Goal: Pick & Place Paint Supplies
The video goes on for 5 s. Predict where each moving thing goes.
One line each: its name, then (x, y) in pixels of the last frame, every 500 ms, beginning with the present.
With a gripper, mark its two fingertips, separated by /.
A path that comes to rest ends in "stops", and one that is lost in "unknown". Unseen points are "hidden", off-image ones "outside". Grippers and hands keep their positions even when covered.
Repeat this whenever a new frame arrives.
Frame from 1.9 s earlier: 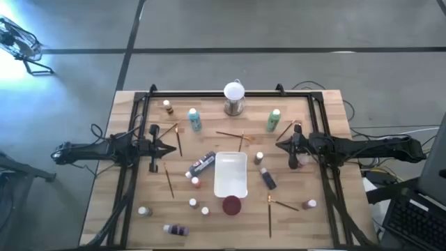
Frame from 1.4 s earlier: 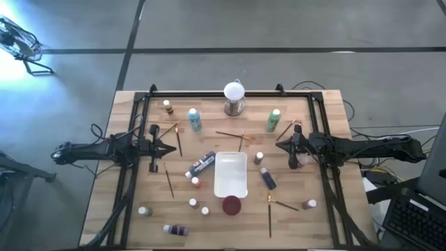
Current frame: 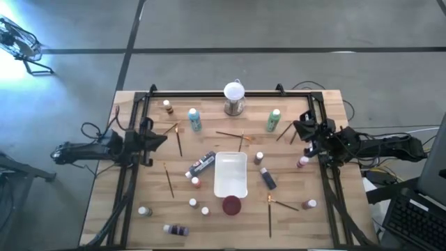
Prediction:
robot's left gripper: (172, 138)/(172, 139) (172, 121)/(175, 129) (172, 119)/(176, 126) (175, 123)/(179, 129) (171, 118)/(176, 124) (178, 117)/(181, 123) (177, 116)/(179, 123) (179, 118)/(180, 124) (179, 116)/(182, 122) (177, 116)/(180, 122) (177, 103)/(180, 108)
robot's right gripper: (292, 122)/(292, 122) (286, 122)/(286, 122) (271, 127)/(271, 127) (269, 130)/(269, 130) (269, 133)/(269, 132) stops

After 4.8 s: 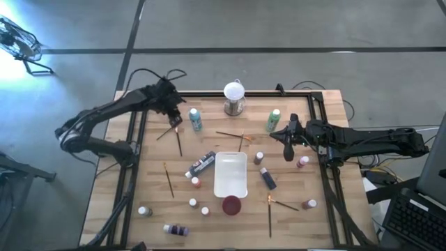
thin brown paintbrush: (167, 131) (167, 131) (167, 131) (167, 131) (167, 131) (167, 131) (164, 127) (162, 125) (166, 118) (195, 125) (210, 161)
robot's left gripper: (176, 108)/(179, 113) (182, 102)/(184, 108) (181, 111)/(181, 116) (181, 115)/(182, 120) (180, 117)/(181, 122) (181, 118)/(182, 123) (181, 120)/(181, 120) (177, 119)/(177, 119) (180, 106)/(180, 106) (196, 121)/(196, 121) (208, 164)/(208, 164)
robot's right gripper: (269, 135)/(269, 135) (269, 135)/(269, 135) (270, 137)/(270, 137) (270, 137)/(270, 137) (270, 137)/(270, 137) (270, 137)/(270, 137) (270, 137)/(270, 137) (270, 137)/(270, 137) (270, 136)/(270, 136) (271, 125)/(271, 125) (271, 124)/(271, 124)

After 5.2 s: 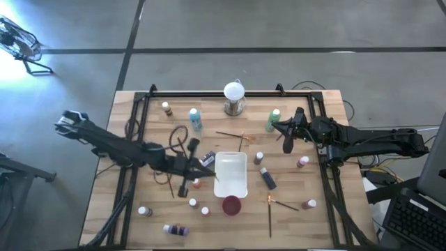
thin brown paintbrush: (215, 176) (220, 185) (225, 195) (227, 202) (228, 204) (229, 204) stops
robot's left gripper: (216, 174)/(216, 174) (219, 195)/(219, 195) (226, 200)/(226, 200) (231, 203)/(231, 203) (228, 202)/(228, 202) (230, 200)/(230, 201) (229, 200)/(228, 202) (228, 196)/(224, 204) (218, 189)/(213, 198) (212, 170)/(210, 179) (208, 161)/(207, 171)
robot's right gripper: (271, 124)/(271, 124) (272, 124)/(272, 124) (272, 124)/(272, 124) (272, 124)/(272, 124) (272, 125)/(272, 125) (272, 125)/(272, 125) (273, 126)/(273, 126) (273, 126)/(273, 126) (273, 127)/(273, 127) (267, 130)/(267, 130) (254, 116)/(255, 114)

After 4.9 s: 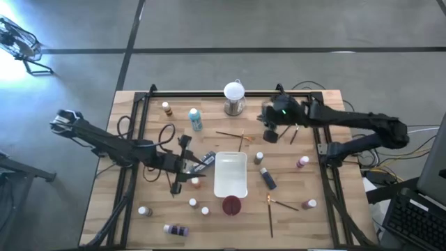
robot's left gripper: (209, 165)/(207, 175) (201, 143)/(202, 153) (203, 148)/(203, 157) (210, 153)/(211, 161) (210, 154)/(210, 162) (210, 154)/(210, 162) (210, 154)/(211, 162) (210, 147)/(211, 155) stops
robot's right gripper: (257, 119)/(257, 117) (249, 119)/(249, 112) (245, 117)/(246, 112) (246, 117)/(249, 113) (245, 119)/(251, 116) (243, 118)/(246, 115) (247, 120)/(247, 117) (243, 119)/(242, 115) (240, 122)/(241, 120) (241, 129)/(244, 126) (240, 131)/(245, 127)

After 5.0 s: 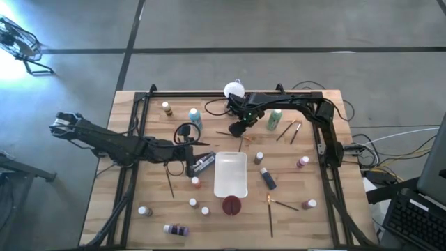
fine-tipped paintbrush: (241, 141) (241, 141) (242, 141) (243, 141) (245, 143) (246, 132) (250, 135) (251, 151) (249, 172) (246, 178) (243, 184)
robot's right gripper: (240, 131)/(245, 127) (241, 131)/(245, 128) (242, 131)/(245, 129) (244, 130)/(244, 130) (241, 126)/(241, 126) (244, 109)/(244, 109) (250, 112)/(250, 112) (249, 141)/(249, 141) (247, 164)/(247, 164) (241, 174)/(241, 174) (238, 181)/(238, 181)

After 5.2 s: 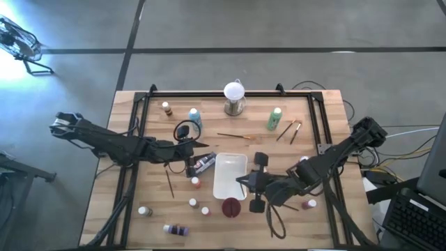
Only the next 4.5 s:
fine-tipped paintbrush: (241, 186) (238, 189) (236, 194) (233, 201) (230, 202) (231, 204) (232, 204) (232, 207) (232, 209) (232, 211)
robot's right gripper: (237, 179)/(237, 179) (234, 182)/(234, 182) (233, 185)/(233, 185) (228, 198)/(228, 198) (227, 198)/(227, 198) (231, 199)/(231, 199) (229, 201)/(229, 201) (227, 201)/(227, 201) (227, 200)/(227, 200) (231, 205)/(229, 197)

